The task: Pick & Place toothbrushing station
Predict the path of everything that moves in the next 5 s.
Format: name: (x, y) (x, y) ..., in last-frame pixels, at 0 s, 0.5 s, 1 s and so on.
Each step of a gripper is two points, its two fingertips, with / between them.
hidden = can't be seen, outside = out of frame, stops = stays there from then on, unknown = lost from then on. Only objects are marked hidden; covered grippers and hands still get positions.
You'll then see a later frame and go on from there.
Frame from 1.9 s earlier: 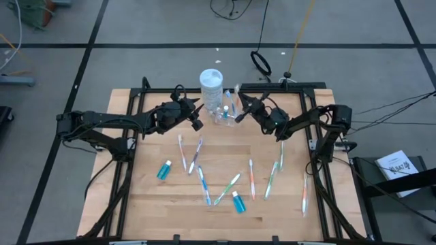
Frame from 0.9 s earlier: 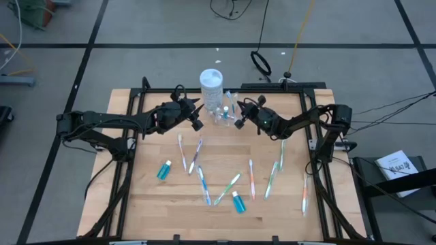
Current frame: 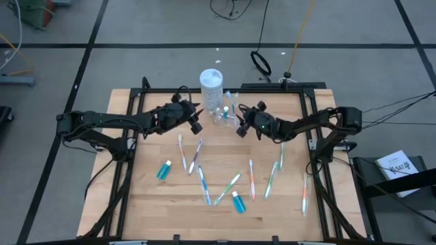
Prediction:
pink toothbrush: (183, 152) (183, 152) (183, 152) (183, 152) (183, 152) (183, 152) (182, 153) (182, 153) (180, 153) (180, 150) (194, 139)
robot's left gripper: (200, 104)/(204, 109) (202, 119)/(205, 124) (197, 135)/(199, 139) (193, 146)/(196, 150) (181, 139)/(185, 142) (177, 138)/(181, 140) (179, 139)/(183, 142) (180, 138)/(184, 141) (180, 138)/(184, 141) (186, 138)/(187, 139) (201, 128)/(202, 129)

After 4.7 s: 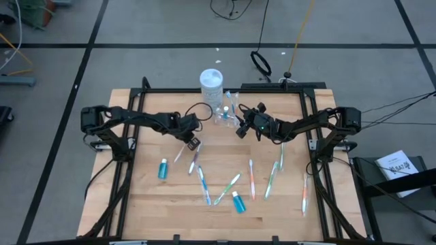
pink toothbrush: (183, 148) (201, 133) (209, 111) (208, 99) (210, 100) (213, 103) (216, 107) (212, 108) (210, 109) stops
robot's left gripper: (191, 136)/(192, 138) (210, 117)/(211, 118) (215, 96)/(216, 98) (211, 80)/(212, 81) (210, 80)/(211, 81) (216, 87)/(217, 88) (220, 93)/(221, 95) (215, 97)/(216, 99) (210, 95)/(214, 99) (208, 94)/(214, 100) (201, 97)/(207, 103)

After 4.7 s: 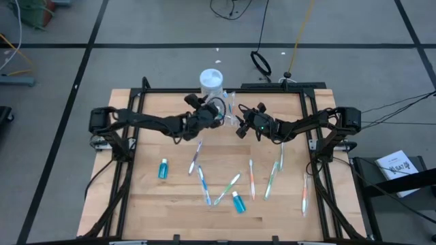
small blue mouthwash bottle: (163, 169) (163, 169) (163, 169) (163, 169) (163, 169) (163, 169) (163, 169) (163, 169) (163, 169) (163, 169) (172, 165)
robot's left gripper: (207, 95)/(213, 101) (197, 104)/(201, 112) (215, 124)/(216, 132) (215, 112)/(218, 120) (207, 101)/(212, 108) (198, 104)/(203, 111) (190, 128)/(194, 136) (164, 152)/(170, 157) (159, 160)/(166, 164) (160, 166)/(167, 169) (164, 163)/(170, 167)
robot's right gripper: (236, 116)/(240, 111) (236, 116)/(240, 111) (236, 116)/(240, 111) (236, 116)/(240, 111) (236, 116)/(240, 111) (233, 116)/(237, 112) (228, 123)/(231, 117) stops

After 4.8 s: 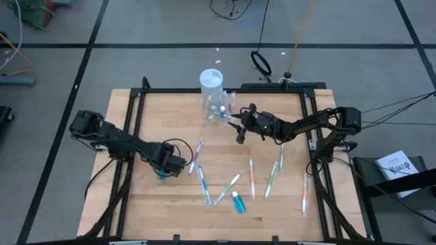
small blue mouthwash bottle: (163, 170) (185, 157) (206, 143) (217, 128) (219, 125) stops
robot's left gripper: (161, 166)/(166, 168) (180, 155)/(184, 159) (207, 138)/(210, 144) (221, 119)/(224, 125) stops
robot's right gripper: (228, 122)/(231, 115) (227, 121)/(230, 114) (226, 138)/(225, 131) (224, 133)/(225, 127) (224, 133)/(224, 125) (224, 130)/(225, 121) (225, 125)/(227, 116) (225, 124)/(227, 115) (222, 123)/(225, 114) (223, 120)/(225, 114) (222, 122)/(224, 118)

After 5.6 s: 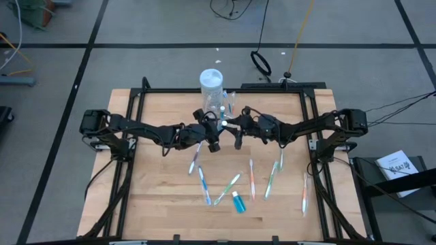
small blue mouthwash bottle: (223, 127) (228, 119) (228, 115) (227, 114) (226, 113) (225, 110) stops
robot's left gripper: (220, 119)/(224, 128) (211, 113)/(218, 123) (205, 114)/(211, 123) (205, 115)/(211, 124) (205, 115)/(211, 124) (205, 115)/(211, 124) (205, 116)/(211, 124) (208, 119)/(213, 129) (208, 115)/(213, 124) (214, 113)/(217, 123) (213, 110)/(216, 119)
robot's right gripper: (223, 125)/(224, 121) (226, 116)/(228, 112) (225, 112)/(227, 108) (220, 111)/(221, 108) (223, 110)/(225, 106) (223, 109)/(226, 104) (224, 115)/(228, 108) (244, 138)/(247, 131) (268, 148)/(272, 144) (279, 142)/(284, 140) (279, 143)/(284, 141)

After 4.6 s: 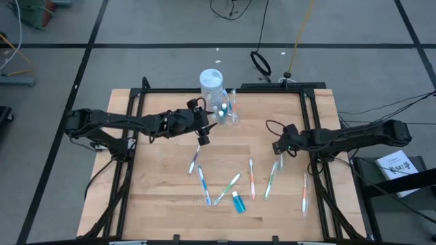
teal toothbrush: (282, 152) (279, 148) (274, 140) (269, 132) (261, 123) (243, 110) (225, 97) (233, 101) (236, 103) stops
robot's right gripper: (277, 143)/(282, 141) (277, 140)/(282, 137) (278, 137)/(279, 137) (264, 123)/(264, 123) (258, 119)/(258, 119) (234, 106)/(234, 106) (222, 90)/(223, 90) (233, 95)/(233, 95) (236, 99)/(236, 99) stops

